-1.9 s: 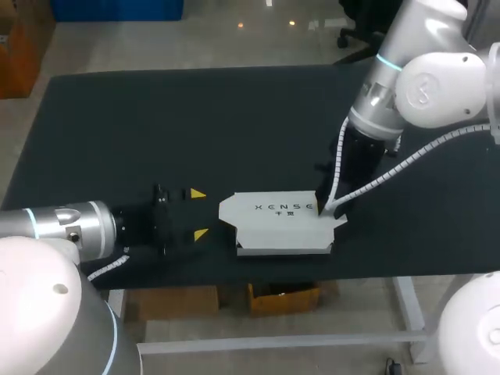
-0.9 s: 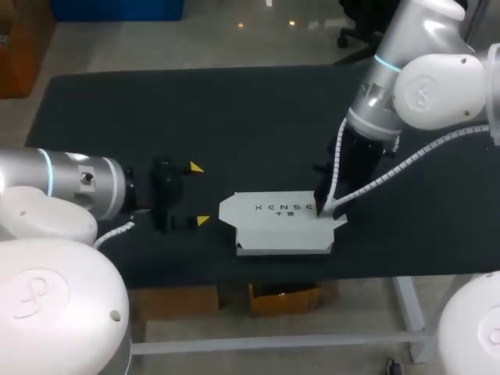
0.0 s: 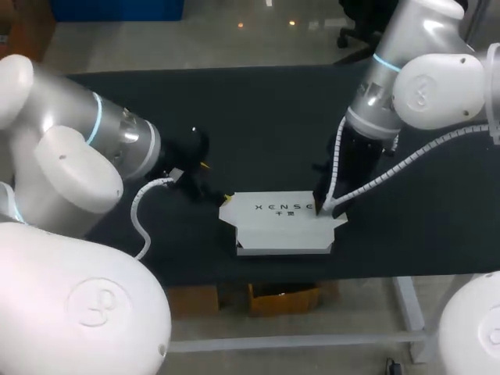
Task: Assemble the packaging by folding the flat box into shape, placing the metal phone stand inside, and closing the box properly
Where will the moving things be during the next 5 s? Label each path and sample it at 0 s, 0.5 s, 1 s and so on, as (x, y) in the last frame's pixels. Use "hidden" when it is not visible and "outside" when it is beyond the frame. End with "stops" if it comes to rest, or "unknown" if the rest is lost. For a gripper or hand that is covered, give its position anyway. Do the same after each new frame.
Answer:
robot's left gripper: (215, 182) (222, 180) (226, 188) (228, 186) (237, 193) (239, 207) (239, 212) (240, 213) (238, 214) stops
robot's right gripper: (330, 211) (330, 212) (329, 213) (329, 212) (330, 213) (329, 213) (331, 215) (332, 217) (333, 219) stops

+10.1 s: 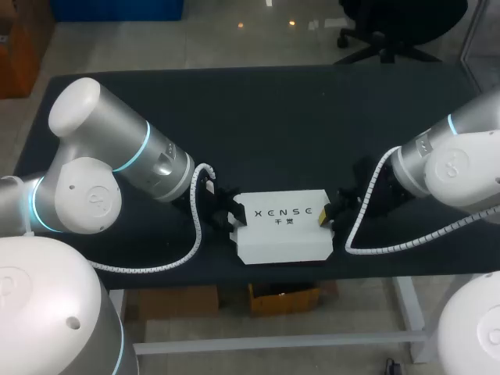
white cardboard box: (283, 227) (283, 227) (282, 226) (282, 224) (280, 222) (280, 221) (280, 222) (280, 223) (280, 221) (280, 218) (279, 217)
robot's left gripper: (235, 222) (234, 223) (235, 223) (235, 219) (234, 217) (234, 214) (233, 215) (232, 216) (234, 214) (235, 210) (234, 207)
robot's right gripper: (332, 223) (332, 223) (332, 223) (331, 221) (330, 219) (329, 216) (330, 218) (329, 219) (326, 218) (327, 214) (326, 211)

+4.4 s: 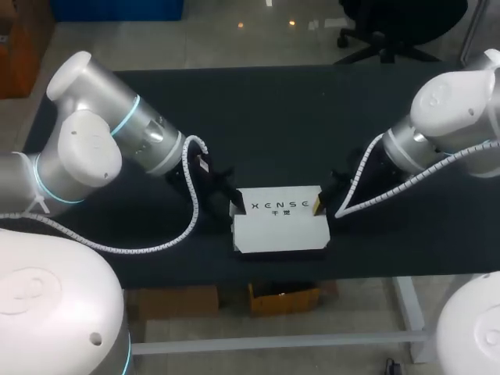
robot's left gripper: (235, 211) (234, 207) (233, 203) (232, 200) (231, 197) (231, 197) (231, 197) (229, 199) (228, 201) stops
robot's right gripper: (326, 215) (326, 212) (326, 207) (325, 205) (324, 204) (324, 204) (324, 204) (324, 202) (325, 205) stops

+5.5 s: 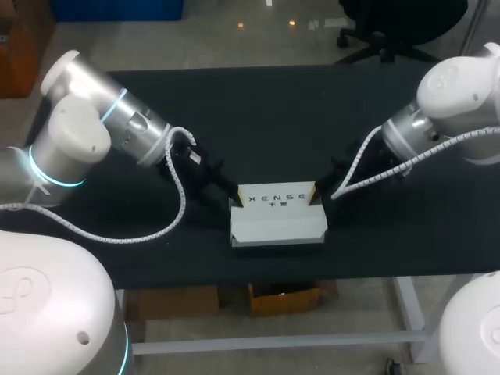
robot's left gripper: (233, 205) (236, 199) (235, 198) (236, 194) (235, 193) (236, 192) (235, 190) (234, 188) (233, 184) (234, 182) (234, 180)
robot's right gripper: (322, 205) (324, 203) (324, 198) (322, 195) (321, 196) (321, 194) (320, 190) (319, 188) (319, 187) (320, 186) (319, 181)

